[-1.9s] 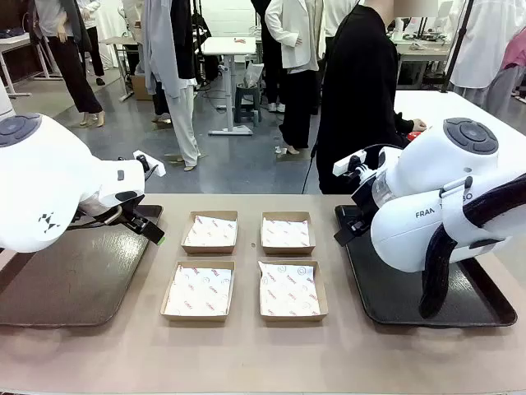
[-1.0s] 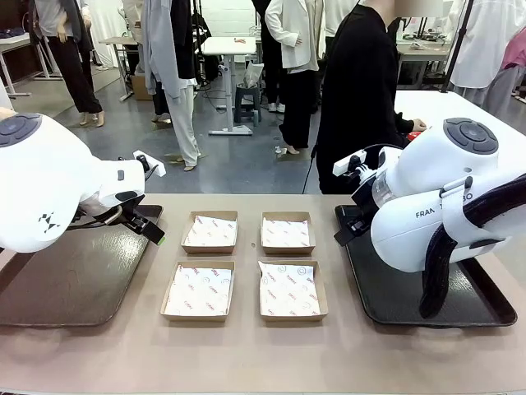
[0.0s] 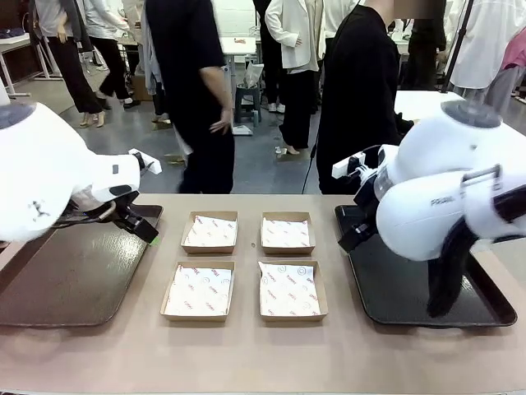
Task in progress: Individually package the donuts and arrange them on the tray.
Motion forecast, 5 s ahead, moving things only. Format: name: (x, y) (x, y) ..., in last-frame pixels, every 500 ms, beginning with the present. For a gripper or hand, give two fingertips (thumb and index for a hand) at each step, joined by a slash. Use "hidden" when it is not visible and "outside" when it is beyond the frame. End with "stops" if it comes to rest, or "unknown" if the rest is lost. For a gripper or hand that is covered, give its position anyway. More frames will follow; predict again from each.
small black serving tray: hidden hidden hidden (439, 148) (439, 148) (439, 146) (436, 136) (424, 133) (408, 137) (365, 138) (316, 139)
yellow frosted donut: hidden hidden hidden (445, 139) (444, 138) (443, 135) (441, 125) (434, 123) (425, 130) (384, 134) (334, 137)
red glazed donut: hidden hidden hidden (418, 138) (418, 138) (416, 135) (413, 125) (405, 120) (397, 124) (363, 126) (323, 126)
purple drizzled donut: hidden hidden hidden hidden (457, 150) (456, 147) (453, 136) (438, 134) (414, 139) (362, 139) (304, 138)
chocolate sprinkled donut: hidden hidden hidden (427, 150) (426, 149) (425, 146) (421, 136) (406, 131) (384, 131) (342, 129) (295, 127)
hand on the left: outside outside outside outside (458, 156)/(462, 163) (457, 153)/(461, 161) (454, 142)/(457, 150) (429, 138)/(432, 147) (394, 144)/(390, 150) (338, 141)/(333, 146) (278, 137)/(273, 141)
hand on the right: outside (422, 129)/(428, 128) (422, 129)/(428, 128) outside (420, 129)/(426, 128) (418, 126)/(425, 126) (416, 116)/(422, 116) (416, 114)/(422, 114) (422, 120)/(428, 120) (393, 127)/(399, 127) (355, 133)/(361, 135)
robot's left gripper: (154, 242)/(127, 225) (107, 244)/(79, 225) (96, 246)/(68, 225) (112, 229)/(88, 223) (62, 144)/(73, 180) outside outside outside outside stops
robot's right gripper: (371, 230)/(343, 250) (423, 227)/(389, 252) (434, 230)/(400, 257) (418, 230)/(387, 240) (470, 184)/(478, 148) outside outside outside outside stops

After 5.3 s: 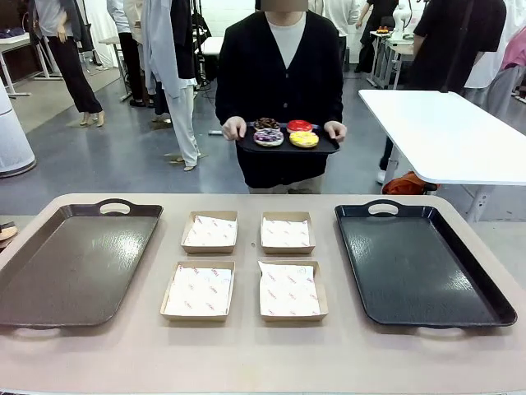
small black serving tray: (287, 139) (267, 147) (255, 155) (246, 157) (244, 161) (244, 163) (241, 157) (249, 151) (256, 148) (260, 147) (261, 147)
yellow frosted donut: (304, 139) (281, 149) (269, 156) (265, 158) (265, 162) (265, 164) (261, 159) (268, 153) (275, 150) (278, 148) (279, 148)
red glazed donut: (299, 127) (286, 136) (278, 142) (269, 142) (266, 145) (264, 146) (261, 142) (268, 137) (275, 135) (278, 134) (279, 134)
purple drizzled donut: (269, 137) (244, 144) (229, 150) (219, 154) (218, 159) (218, 163) (215, 156) (225, 151) (232, 147) (236, 146) (238, 146)
chocolate sprinkled donut: (266, 125) (252, 131) (241, 137) (228, 139) (224, 142) (222, 145) (220, 141) (229, 135) (236, 133) (240, 132) (241, 132)
hand on the left: (242, 134)/(237, 138) (221, 138)/(214, 141) (207, 144)/(199, 146) (191, 148)/(183, 153) (187, 154)/(180, 160) (186, 158)/(179, 164) (184, 151)/(177, 157) (195, 146)/(188, 153) (203, 143)/(197, 149) (207, 142)/(200, 148) (209, 143)/(201, 148)
hand on the right: (333, 137)/(339, 140) (315, 148)/(323, 152) (308, 156)/(316, 161) (305, 156)/(313, 161) (304, 157)/(312, 163) (302, 158)/(311, 163) (298, 154)/(307, 160) (305, 148)/(312, 153) (309, 144)/(317, 150) stops
robot's right gripper: outside outside outside outside outside outside outside outside (505, 233)/(465, 198) (418, 230)/(370, 215) (381, 257)/(337, 248)

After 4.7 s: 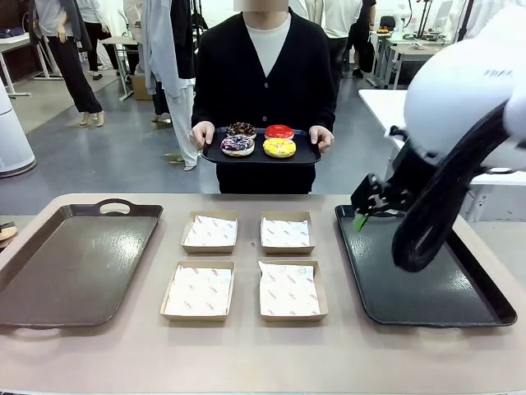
robot's right gripper: (403, 238)/(357, 227) (370, 260)/(329, 252) (355, 276)/(314, 271) (357, 273)/(316, 267) (357, 274)/(316, 268) (351, 284)/(308, 281) (339, 286)/(297, 284) (332, 292)/(304, 291) (328, 292)/(307, 290) (318, 291)/(318, 291) (320, 288)/(319, 288)

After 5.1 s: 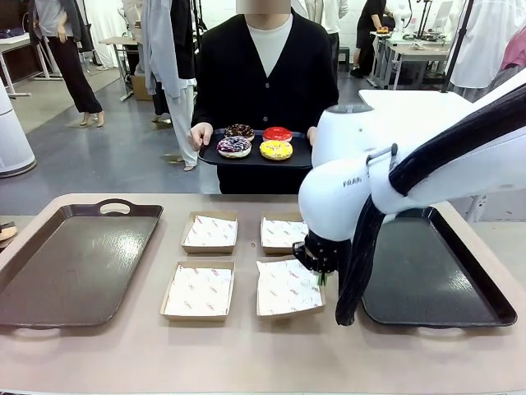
paper-lined cardboard box: (290, 287) (296, 249) (302, 196) (307, 164) stops
yellow frosted donut: (276, 150) (277, 149) (276, 149) (275, 149) (276, 149) (275, 140) (278, 131) (295, 146) (307, 160) stops
purple drizzled donut: (234, 147) (235, 146) (235, 148) (234, 149) (233, 148) (234, 150) (236, 151) (238, 154) (240, 156) (238, 156) (231, 157)
chocolate sprinkled donut: (239, 133) (239, 132) (239, 133) (238, 134) hidden hidden (239, 137) (239, 139) (240, 142) (239, 141) (233, 143)
hand on the left: (205, 143)/(199, 149) (206, 141)/(200, 147) (234, 123)/(228, 132) (262, 121)/(263, 128) (270, 149)/(285, 145) (267, 146)/(282, 143) (272, 137)/(288, 138) (283, 154)/(300, 155) (293, 171)/(309, 170) (240, 138)/(253, 138) (195, 152)/(191, 162)
robot's right gripper: (320, 284)/(319, 284) (330, 241)/(330, 241) (337, 181)/(337, 181) (338, 161)/(338, 161) stops

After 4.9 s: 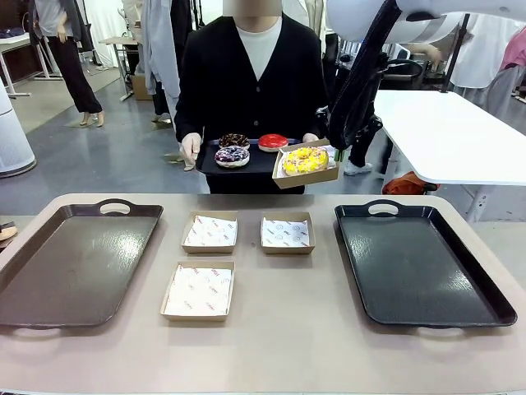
paper-lined cardboard box: (306, 164) (308, 162) (344, 157) (369, 181) (391, 212) (412, 243) (414, 253) (412, 256) stops
small black serving tray: (255, 156) (249, 158) (250, 155) (255, 154) (261, 152) (267, 151) (269, 152) stops
yellow frosted donut: (305, 161) (306, 160) (337, 156) (362, 181) (382, 212) (403, 244) (404, 253) (403, 256) (403, 256) (403, 256) (400, 260)
red glazed donut: (273, 143) (266, 144) (267, 142) (272, 141) (277, 140) (283, 139) (285, 140) stops
purple drizzled donut: (232, 157) (226, 159) (226, 156) (231, 153) (237, 151) (242, 149) (244, 150) (245, 151) stops
chocolate sprinkled donut: (234, 142) (227, 144) (227, 142) (232, 140) (239, 139) (245, 137) (246, 137) stops
hand on the left: (196, 152)/(192, 163) (194, 153)/(188, 160) (194, 150)/(189, 156) (199, 148)/(194, 154) (205, 145)/(199, 152) (211, 142)/(205, 149) (213, 142)/(207, 150) stops
hand on the right: (307, 147)/(316, 151) (301, 147)/(310, 151) (304, 149)/(312, 152) (310, 149)/(316, 152) (315, 148)/(322, 152) (321, 147)/(327, 151) (323, 148)/(328, 152) stops
robot's left gripper: outside outside outside outside (32, 193)/(6, 211) (112, 218)/(75, 224) (157, 254)/(119, 252) (173, 278)/(135, 275) (177, 287)/(138, 281) (176, 287)/(137, 281) (173, 278)/(133, 274)
robot's right gripper: (337, 160)/(337, 159) (337, 159)/(337, 159) (369, 152)/(369, 152) (427, 162)/(426, 162) (448, 208)/(447, 208) (446, 245)/(446, 245) (438, 258)/(437, 257) stops

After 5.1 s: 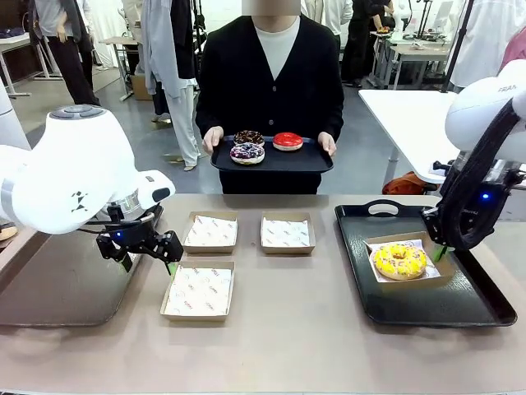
paper-lined cardboard box: (408, 260) (403, 263) (399, 265) (397, 268) (396, 272) (394, 277) stops
paper-lined cardboard box: (200, 290) (200, 290) (200, 290) (200, 290) (200, 290) (200, 290) (198, 290) (196, 290) (196, 290) (190, 259) (191, 212)
yellow frosted donut: (399, 261) (394, 264) (392, 266) (390, 269) (388, 273) (387, 277) stops
robot's left gripper: (172, 273)/(132, 270) (175, 279)/(134, 277) (179, 282)/(137, 282) (187, 287)/(145, 286) (189, 288)/(147, 287) (177, 291)/(162, 291) (171, 289)/(170, 289) (171, 288)/(170, 288) (170, 288)/(170, 288) (160, 252)/(160, 252) (160, 203)/(160, 203)
robot's right gripper: (436, 259)/(435, 259) (428, 260)/(428, 260) (425, 259)/(424, 259) (421, 266)/(420, 266) (419, 269)/(419, 269) (435, 268)/(404, 265) (441, 266)/(400, 262) (442, 266)/(400, 262) (449, 261)/(407, 256) (505, 243)/(476, 217) outside

